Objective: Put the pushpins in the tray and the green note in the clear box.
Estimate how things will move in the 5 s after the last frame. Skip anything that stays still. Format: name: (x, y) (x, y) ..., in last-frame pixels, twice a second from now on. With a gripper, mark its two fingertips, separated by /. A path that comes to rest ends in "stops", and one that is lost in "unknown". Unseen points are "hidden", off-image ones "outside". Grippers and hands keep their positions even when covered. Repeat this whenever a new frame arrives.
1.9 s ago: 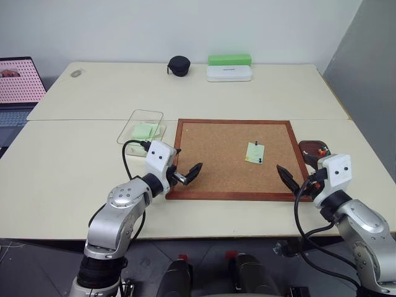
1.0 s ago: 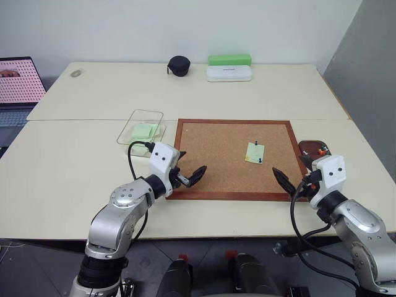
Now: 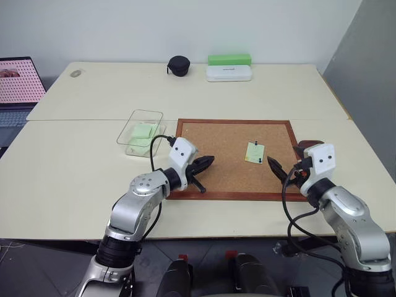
left gripper: (213, 157)/(215, 158) (224, 167)/(225, 169) (225, 166)/(226, 168) stops
right gripper: (267, 156)/(293, 146) (253, 145)/(276, 135) (252, 143)/(268, 137) (252, 141)/(259, 138) (250, 136)/(253, 134) (252, 134)/(254, 132) (254, 135)/(256, 133) (254, 137)/(256, 135) (254, 139)/(256, 137) stops

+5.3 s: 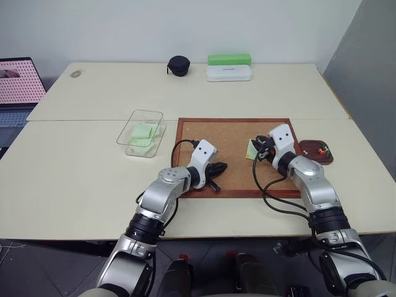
right gripper: (251, 139)/(257, 135) (253, 140)/(257, 137) (252, 139)/(257, 135) (248, 136)/(258, 131) (249, 137)/(256, 134) (254, 133)/(256, 131) (265, 127)/(266, 125) (288, 130)/(291, 128) (289, 135)/(299, 131) (290, 140)/(306, 134) (259, 156)/(271, 146)

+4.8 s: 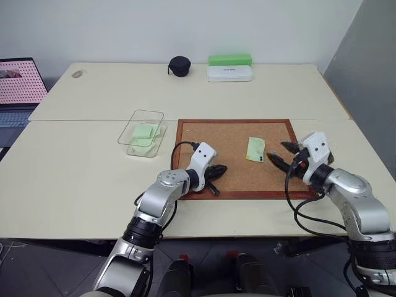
green note: (256, 150) (256, 150) (256, 150) (254, 149) (254, 149) (254, 149) (254, 149) (254, 149) (254, 148) (251, 146) (243, 139)
blue pushpin: (261, 158) (261, 158) hidden hidden hidden hidden hidden (308, 152) (308, 152) (308, 152) hidden
right gripper: (267, 153)/(280, 142) (246, 161)/(258, 150) (254, 158)/(256, 155) (256, 146)/(257, 144) (298, 143)/(299, 141) (294, 143)/(303, 139) (275, 147)/(294, 136) (236, 158)/(250, 146) (239, 153)/(243, 150) (242, 148)/(243, 146) (246, 138)/(247, 136)

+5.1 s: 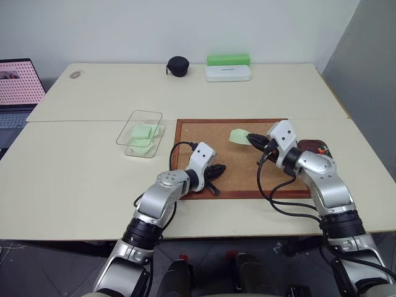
green note: (241, 137) (239, 139) (238, 142) (236, 137) (234, 138) (230, 139) (234, 151) (266, 165) (256, 159) (216, 132) (163, 108)
left gripper: (225, 165)/(226, 167) (235, 129)/(234, 135) (232, 130)/(231, 135) (233, 132)/(228, 145) (237, 132)/(235, 136) (233, 137)/(232, 139) (234, 149)/(234, 151) (263, 164)/(264, 166) (252, 159)/(254, 161) (212, 134)/(213, 135) (160, 111)/(161, 111)
right gripper: (246, 136)/(247, 134) (245, 135)/(246, 132) (244, 129)/(246, 126) (241, 124)/(243, 121) (238, 123)/(240, 121) (238, 123)/(240, 121) (254, 126)/(256, 123) (307, 148)/(311, 144) (302, 147)/(316, 139) (271, 151)/(287, 138) (243, 153)/(259, 135)

